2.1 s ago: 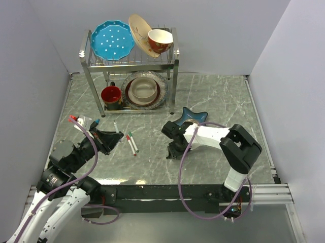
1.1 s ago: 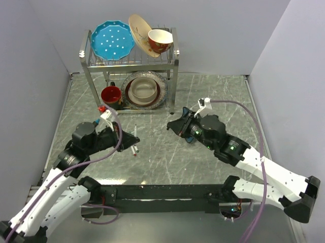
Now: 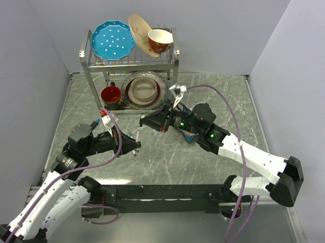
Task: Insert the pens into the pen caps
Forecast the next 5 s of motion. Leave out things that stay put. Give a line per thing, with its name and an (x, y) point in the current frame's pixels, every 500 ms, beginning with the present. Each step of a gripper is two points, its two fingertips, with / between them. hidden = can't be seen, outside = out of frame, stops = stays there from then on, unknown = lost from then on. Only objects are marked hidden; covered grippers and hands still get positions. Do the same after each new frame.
thin white pen with black tip: (137, 138) (137, 137) (137, 137) (138, 141) (139, 142) (139, 144) (142, 139) (149, 133) (152, 142) (145, 146) (143, 144)
small black pen cap: (141, 124) (138, 125) (139, 127) (139, 132) (140, 134) (140, 136) (143, 131) (151, 124) (151, 134) (144, 138) (141, 136)
robot's left gripper: (140, 144)/(140, 144) (140, 143)/(140, 143) (140, 143)/(140, 143) (140, 145)/(140, 146) (140, 146)/(140, 146) (141, 149)/(141, 149) (142, 146)/(143, 146) (130, 128)/(141, 133) (115, 127)/(131, 125) (103, 132)/(119, 122) (86, 141)/(95, 125)
robot's right gripper: (140, 120)/(141, 119) (137, 121)/(138, 120) (138, 123)/(139, 122) (139, 130)/(139, 129) (139, 132)/(140, 132) (139, 136)/(140, 135) (140, 132)/(141, 131) (157, 113)/(158, 113) (150, 132)/(152, 132) (140, 136)/(141, 136) (140, 135)/(145, 134)

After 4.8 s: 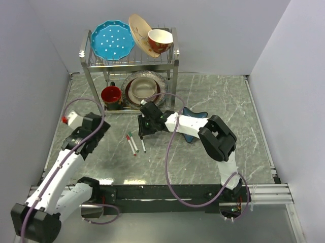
black highlighter with blue tip: hidden (93, 126) (93, 126) (93, 126) (93, 126) (93, 126) (94, 126) (97, 128) (101, 121) (120, 118) (130, 118)
robot's left gripper: (92, 139)/(104, 125) (77, 139)/(86, 123) (74, 123)/(91, 117) (79, 125)/(95, 121) (83, 127)/(97, 124) (85, 127)/(97, 125) (92, 128)/(99, 127) (94, 131)/(98, 131) (97, 121)/(101, 119) (131, 124)/(133, 122) (136, 124)/(138, 123)
robot's right gripper: (139, 135)/(143, 134) (149, 139)/(154, 137) (155, 146)/(161, 143) (162, 145)/(167, 140) (164, 143)/(169, 138) (167, 141)/(172, 136) (172, 140)/(177, 136) (177, 142)/(182, 137) (174, 142)/(180, 137) (150, 140)/(158, 136) (134, 132)/(143, 127)

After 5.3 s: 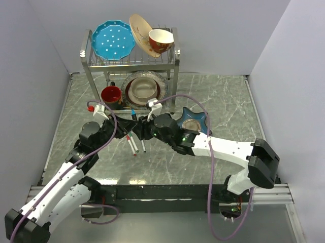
black highlighter with blue tip: (135, 118) (136, 122) (139, 129) (138, 131) (141, 134) (145, 135) (152, 133) (159, 133) stops
robot's left gripper: (135, 123)/(137, 121) (134, 123)/(138, 122) (136, 120)/(138, 124) (139, 129)/(139, 130) (142, 132)/(142, 132) (143, 133)/(144, 134) (122, 118)/(132, 111) (81, 141)/(83, 123) (75, 159)/(70, 143) (72, 162)/(68, 147) (75, 161)/(73, 149)
robot's right gripper: (133, 129)/(139, 126) (137, 135)/(139, 134) (137, 140)/(138, 139) (135, 145)/(137, 140) (137, 149)/(138, 145) (139, 146)/(139, 146) (150, 141)/(150, 140) (155, 142)/(156, 141) stops

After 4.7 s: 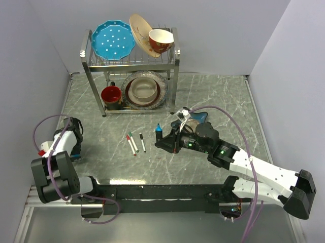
black highlighter with blue tip: (159, 134) (161, 133) (164, 132) (167, 132) (170, 131) (174, 132) (179, 132) (181, 133) (181, 134) (184, 135) (175, 136)
blue highlighter cap: (76, 156) hidden (99, 147) (115, 141) (115, 142) (115, 142) (115, 142) (115, 142) (115, 142) (115, 142) hidden
robot's left gripper: (73, 161)/(70, 147) (75, 157)/(74, 155) (99, 148)/(99, 144) (113, 143)/(113, 139) (108, 148)/(111, 135) (106, 136)/(117, 128) (106, 137)/(117, 132) (109, 140)/(118, 136) (111, 144)/(119, 141) (113, 143)/(116, 142) (115, 138)/(116, 137)
robot's right gripper: (156, 143)/(156, 142) (157, 142)/(158, 141) (160, 140)/(161, 139) (163, 140)/(164, 139) (166, 138)/(167, 137) (169, 139)/(170, 137) (175, 139)/(176, 138) (176, 140)/(177, 139) (176, 142)/(177, 141) (178, 141)/(179, 140) (171, 144)/(172, 143)

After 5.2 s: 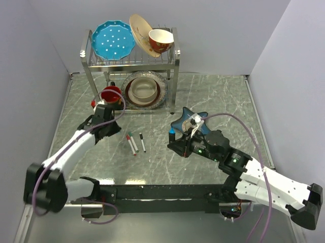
black highlighter with blue tip: (172, 137) (154, 137) (142, 139) (141, 138) (141, 138) (138, 133) (141, 138) (145, 144) (145, 145) (144, 146) (145, 140)
blue highlighter cap: hidden hidden (140, 123) (140, 126) (139, 128) (135, 126) (139, 129) (144, 135) (143, 136) (142, 139) (141, 133)
robot's left gripper: (118, 130)/(119, 129) (134, 122)/(136, 122) (139, 123)/(141, 123) (139, 127)/(140, 126) (138, 129)/(140, 128) (132, 133)/(140, 131) (130, 131)/(139, 134) (138, 129)/(143, 135) (144, 129)/(147, 134) (146, 134)/(146, 135) (145, 129)/(145, 129)
robot's right gripper: (168, 144)/(169, 144) (153, 146)/(154, 146) (141, 148)/(142, 147) (140, 146)/(141, 146) (139, 145)/(141, 145) (136, 141)/(137, 140) (139, 147)/(140, 146) (142, 153)/(143, 152) (142, 155)/(142, 154) (142, 156)/(142, 154) (146, 147)/(146, 145)

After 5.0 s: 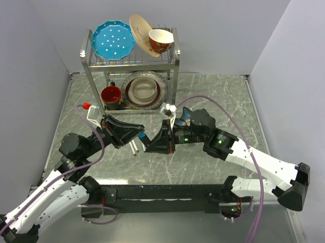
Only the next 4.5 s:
black highlighter with blue tip: (145, 140) (147, 134) (148, 135) (149, 136) (153, 137) (157, 138) (150, 141) (154, 145) stops
blue highlighter cap: (141, 133) (143, 127) (144, 128) (144, 130) (149, 129) (155, 129) (149, 132) (153, 137) stops
robot's left gripper: (145, 129)/(145, 129) (147, 123)/(147, 123) (148, 126)/(148, 127) (150, 127)/(150, 128) (151, 128)/(151, 129) (153, 118)/(153, 118) (151, 130)/(152, 130) (154, 136)/(155, 136) (148, 135)/(156, 133) (142, 115)/(155, 116)
robot's right gripper: (146, 147)/(146, 146) (147, 141)/(147, 140) (149, 143)/(149, 142) (150, 144)/(150, 142) (151, 143)/(151, 142) (151, 137)/(151, 134) (170, 147)/(175, 133) (172, 146)/(180, 132) (173, 145)/(182, 133) (183, 134)/(196, 130)

